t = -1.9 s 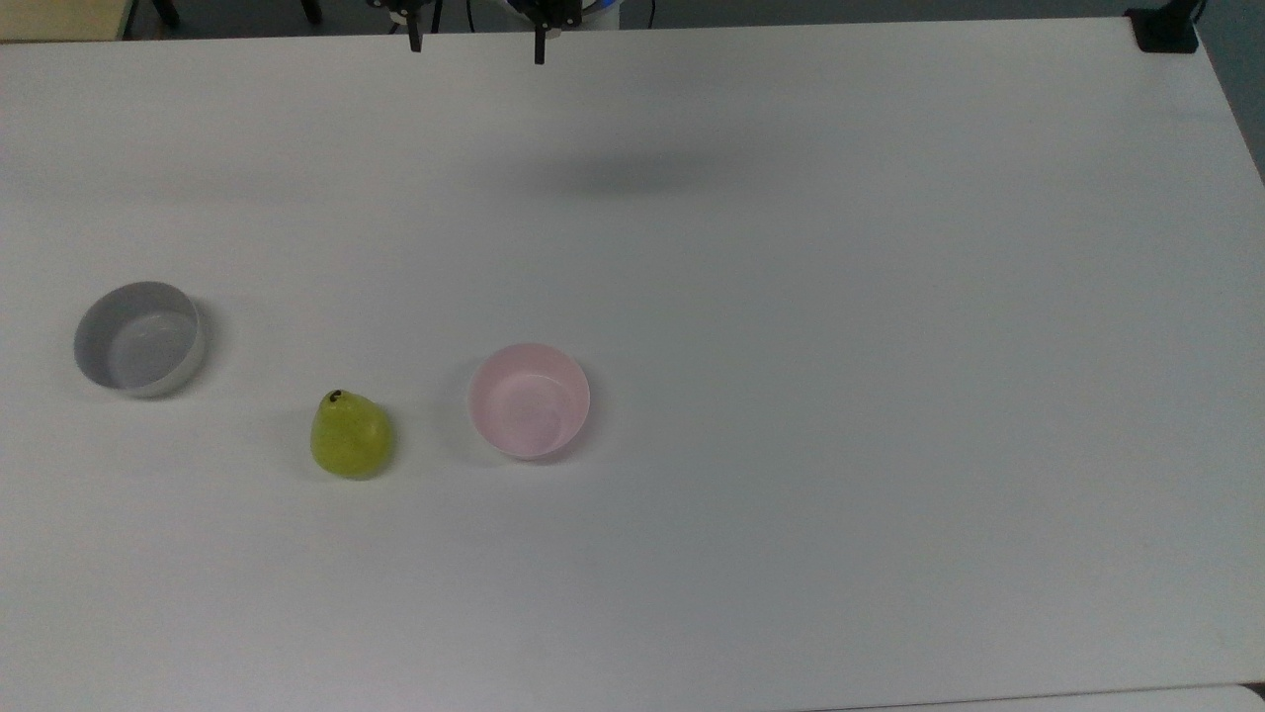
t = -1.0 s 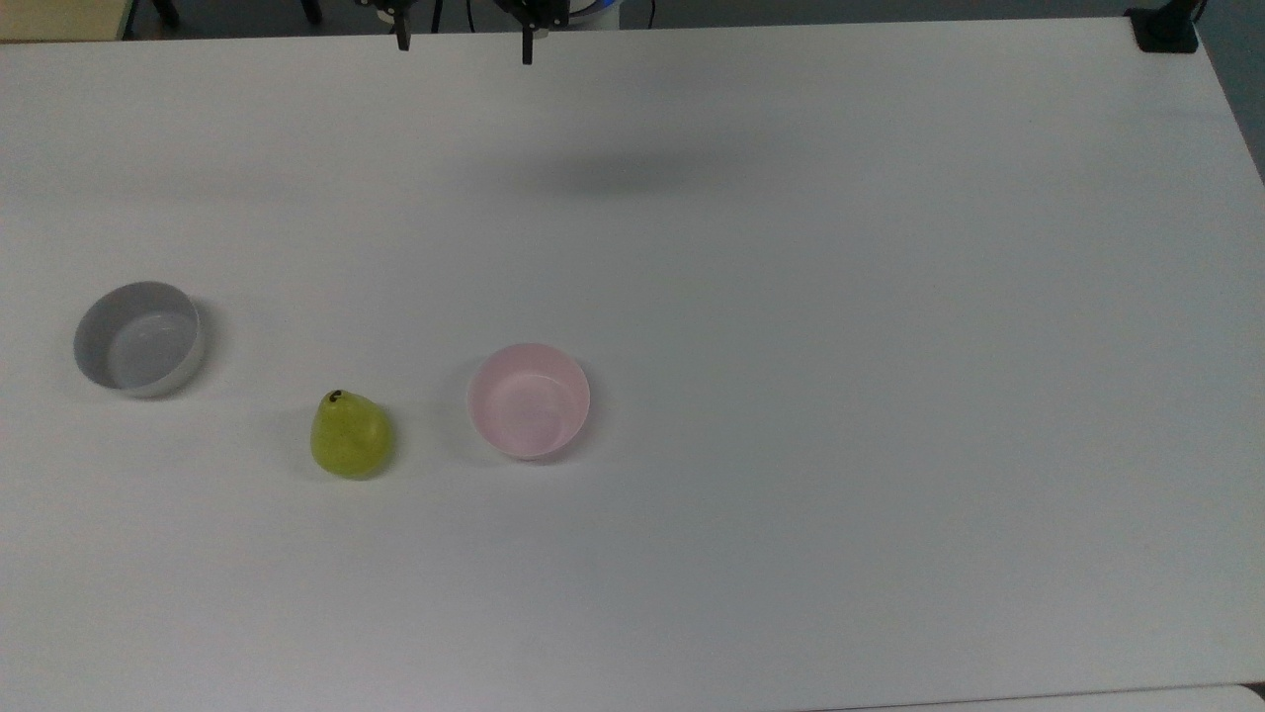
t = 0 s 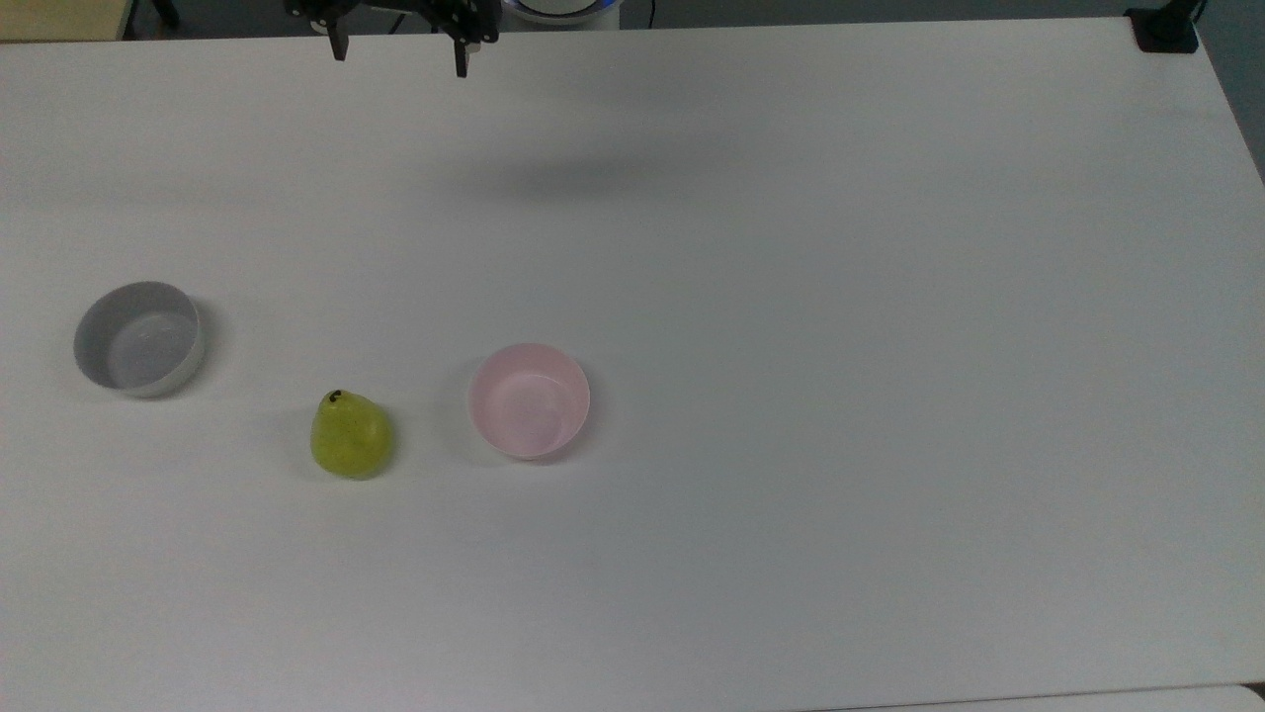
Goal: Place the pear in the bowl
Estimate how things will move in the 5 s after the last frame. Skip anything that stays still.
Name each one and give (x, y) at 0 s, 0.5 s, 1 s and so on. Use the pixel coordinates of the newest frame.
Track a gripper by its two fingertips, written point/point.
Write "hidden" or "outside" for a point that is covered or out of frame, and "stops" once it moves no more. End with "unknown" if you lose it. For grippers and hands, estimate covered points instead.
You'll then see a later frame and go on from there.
green pear: (352, 435) (352, 435) (352, 435) (352, 435) (352, 435) (351, 435) (349, 435) (339, 437) (324, 434) (308, 417) (291, 360)
black two-finger gripper: (340, 57)/(462, 75) (300, 107)/(417, 129) (281, 229)/(393, 249) (262, 330)/(368, 348) (259, 392)/(365, 411) (281, 416)/(382, 433) (292, 432)/(386, 448) (296, 437)/(378, 451) (280, 436)/(366, 450) (263, 419)/(354, 435) (243, 362)/(340, 380)

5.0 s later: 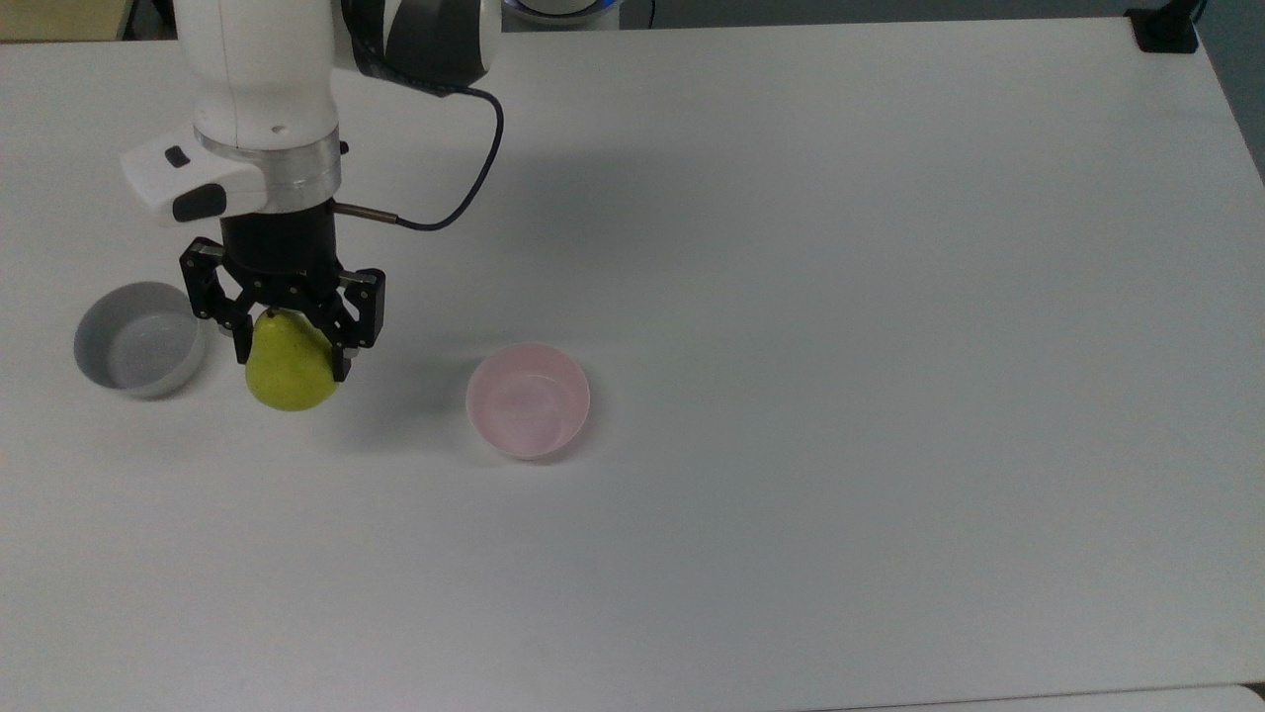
green pear: (291, 360) (376, 350) (490, 352) (504, 352) (515, 368) (525, 385) (530, 389) stops
black two-finger gripper: (243, 362)/(340, 380) (326, 356)/(425, 368) (445, 360)/(536, 366) (459, 358)/(546, 362) (472, 374)/(556, 376) (483, 391)/(565, 390) (487, 401)/(576, 398) (482, 403)/(581, 400) (462, 383)/(567, 383) (443, 302)/(558, 309) (421, 175)/(541, 190)

